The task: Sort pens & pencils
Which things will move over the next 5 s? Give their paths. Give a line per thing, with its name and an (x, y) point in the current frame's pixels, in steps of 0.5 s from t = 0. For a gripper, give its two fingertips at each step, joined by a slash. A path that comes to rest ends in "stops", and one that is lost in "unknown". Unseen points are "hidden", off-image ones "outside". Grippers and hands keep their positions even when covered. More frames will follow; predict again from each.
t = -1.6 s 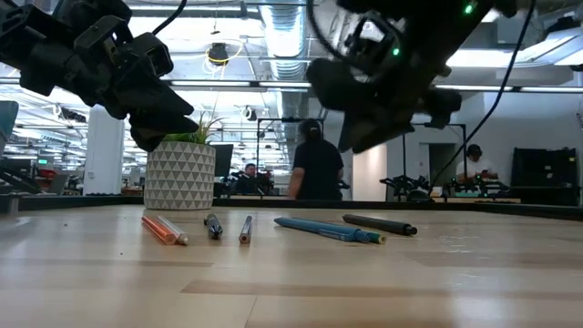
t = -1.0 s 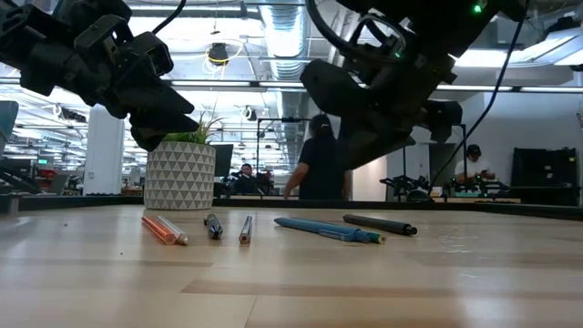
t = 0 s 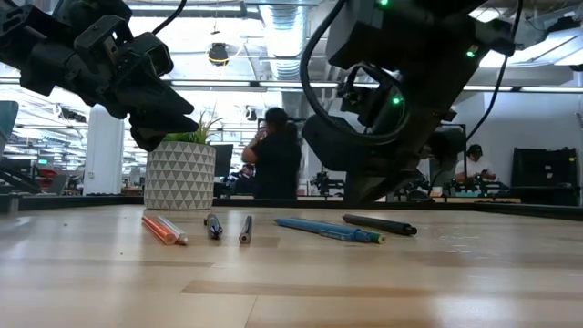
robot's right gripper: (345, 201)/(360, 200) (347, 204)/(362, 203) (348, 205)/(363, 204) (349, 207)/(364, 206) (346, 208)/(362, 208) (341, 221)/(356, 220) (344, 221)/(359, 220) (343, 227)/(358, 226) stops

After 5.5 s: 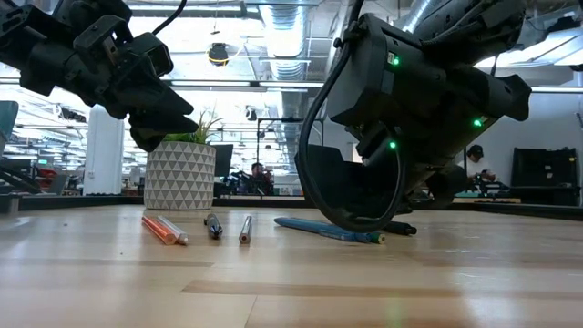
robot's right gripper: (341, 227)/(357, 226) (338, 229)/(354, 228) (337, 229)/(353, 228) (337, 230)/(353, 229) (338, 230)/(352, 229) (339, 230)/(351, 229) (339, 231)/(350, 230) (340, 231)/(349, 231) (340, 231)/(349, 231) (336, 229)/(345, 228) (332, 228)/(341, 226)

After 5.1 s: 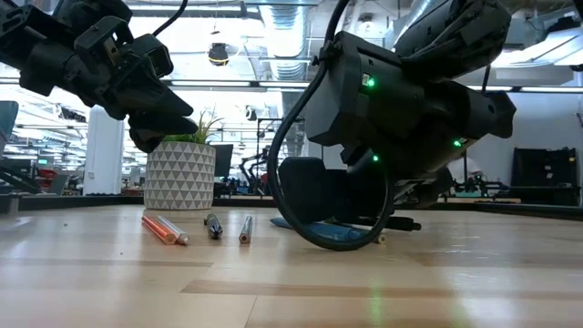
black pen: (376, 220) (382, 214) (387, 193) (375, 178) (350, 113) (351, 49) (351, 32) (351, 15) hidden hidden (513, 10)
blue pen: (320, 230) (324, 230) (334, 231) stops
robot's right gripper: (333, 226)/(341, 224) (334, 222)/(342, 220) (335, 196)/(343, 195) (328, 187)/(336, 186) (305, 116)/(313, 115) (317, 53)/(324, 53) (312, 48)/(319, 49) (315, 25)/(322, 27) (342, 3)/(349, 7) (426, 7)/(430, 11) (483, 30)/(486, 33)

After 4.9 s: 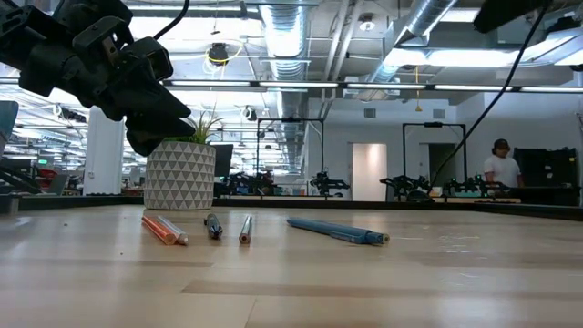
robot's right gripper: (478, 26)/(481, 30) (542, 28)/(541, 33) outside outside outside outside outside outside/(519, 15) (425, 17)/(430, 29) (376, 40)/(384, 49) (346, 99)/(356, 103)

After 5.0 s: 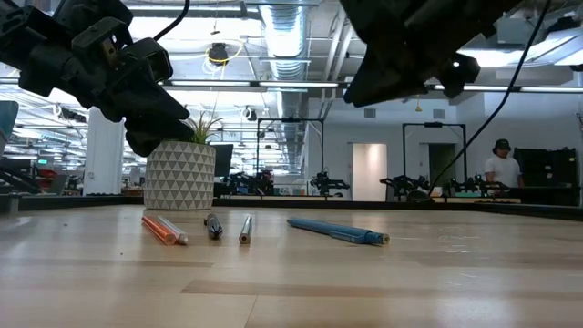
robot's left gripper: (193, 132)/(189, 118) (198, 127)/(194, 112) (165, 151)/(153, 137) (156, 168)/(144, 157) (172, 154)/(163, 147) (170, 186)/(155, 181) (161, 189)/(143, 182) (161, 192)/(140, 188) (167, 210)/(145, 212) (163, 222)/(140, 224) (162, 223)/(139, 225)
robot's right gripper: (346, 99)/(356, 103) (344, 102)/(354, 106) (344, 103)/(354, 106) (344, 104)/(353, 106) (347, 108)/(357, 110) (350, 111)/(360, 112) stops

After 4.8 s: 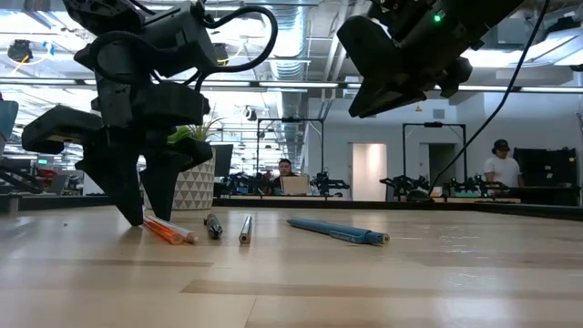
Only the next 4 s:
orange pen: (163, 231) (165, 231) (172, 231) (175, 231) (178, 231) (180, 231) (180, 231) (180, 231) (197, 232)
white pencil: (173, 229) (174, 229) (179, 229) (183, 229) (187, 229) (189, 230) (189, 230) (189, 230) (204, 230)
dark blue and gray pen: (213, 226) (213, 226) (213, 226) (214, 226) (214, 226) (214, 226) (214, 226) (214, 226) (236, 227)
gray pencil: (246, 230) (246, 230) (246, 230) (246, 230) (246, 230) (246, 230) (246, 230) (246, 230) (259, 229)
robot's left gripper: (163, 222)/(140, 225) (168, 222)/(145, 224) (180, 223)/(156, 225) (189, 225)/(161, 226) (190, 240)/(160, 242) (188, 244)/(159, 246) (193, 240)/(163, 241) (195, 238)/(165, 240) (213, 248)/(185, 248)

